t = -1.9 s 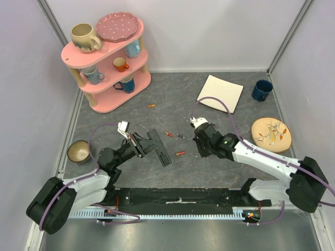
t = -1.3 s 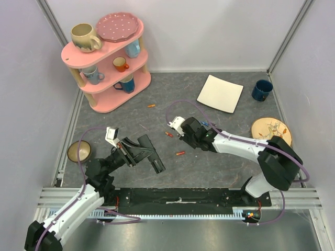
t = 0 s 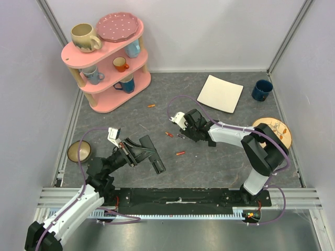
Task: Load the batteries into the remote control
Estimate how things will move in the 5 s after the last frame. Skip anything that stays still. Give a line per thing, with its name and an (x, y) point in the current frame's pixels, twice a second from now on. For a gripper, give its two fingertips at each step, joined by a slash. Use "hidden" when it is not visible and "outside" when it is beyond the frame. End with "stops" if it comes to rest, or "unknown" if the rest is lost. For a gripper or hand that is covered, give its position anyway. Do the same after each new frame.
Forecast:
robot's right gripper: (192, 137)/(195, 133) (192, 122)/(198, 120) (183, 123)/(199, 126) (182, 122)/(198, 127) (186, 125)/(202, 127) (186, 127)/(202, 130) (185, 131)/(198, 134) (186, 133)/(197, 135) stops

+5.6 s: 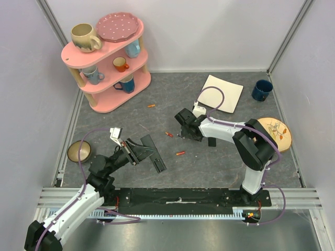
robot's right gripper: (185, 134)/(196, 138) (185, 136)/(195, 140) (187, 136)/(195, 140) (189, 137)/(196, 140) (184, 136)/(197, 140) (186, 136)/(196, 140) (188, 136)/(196, 140) (186, 135)/(196, 139) (188, 135)/(196, 139) (188, 136)/(195, 138) (198, 130)/(205, 128)

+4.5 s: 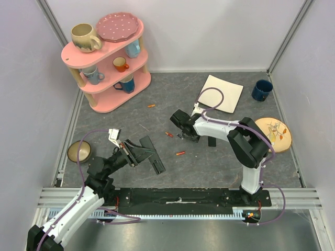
robot's right gripper: (188, 136)/(196, 138) (198, 129)/(205, 127) (193, 142)/(199, 136) (193, 146)/(198, 141) (192, 146)/(197, 141) (191, 147)/(198, 140) (190, 138)/(203, 131) (198, 136)/(204, 139) (193, 142)/(198, 145) (193, 142)/(198, 145) (196, 143)/(196, 143)

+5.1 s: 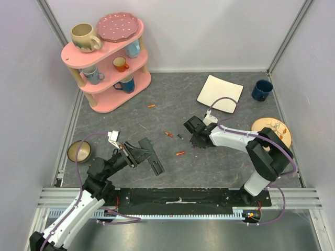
black remote control: (151, 156) (154, 156) (156, 152) (156, 146) (155, 145) (155, 144) (154, 143) (154, 144) (154, 145) stops
blue and purple battery: (195, 145) hidden (185, 139) (173, 145) (167, 146) (163, 148) (161, 150) (160, 151) (158, 153) (156, 154) (156, 155)
robot's left gripper: (154, 150)/(154, 151) (157, 150)/(157, 150) (159, 148)/(160, 148) (158, 141)/(158, 141) (158, 138)/(158, 138) (158, 138)/(158, 137) (157, 138)/(157, 137) (158, 138)/(158, 138) (157, 139)/(158, 139) (155, 140)/(155, 140) (155, 141)/(155, 140)
robot's right gripper: (196, 143)/(196, 143) (194, 135)/(194, 135) (186, 137)/(186, 137) (172, 146)/(172, 146) (165, 148)/(165, 148) (163, 148)/(163, 148) (161, 150)/(161, 150) (159, 152)/(159, 152) (159, 155)/(159, 155) (157, 156)/(157, 156) (157, 157)/(157, 157)

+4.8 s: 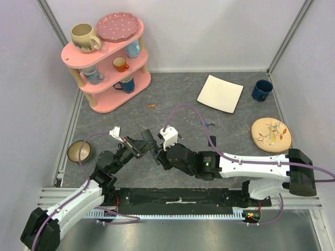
robot's right gripper: (157, 156)/(157, 156) (157, 158)/(157, 158) (157, 157)/(157, 157) (156, 156)/(158, 156) (157, 157)/(160, 155) (156, 158)/(161, 155) (157, 155)/(163, 151) (155, 149)/(167, 143) (163, 147)/(174, 146) (158, 149)/(167, 150) (156, 149)/(165, 151)

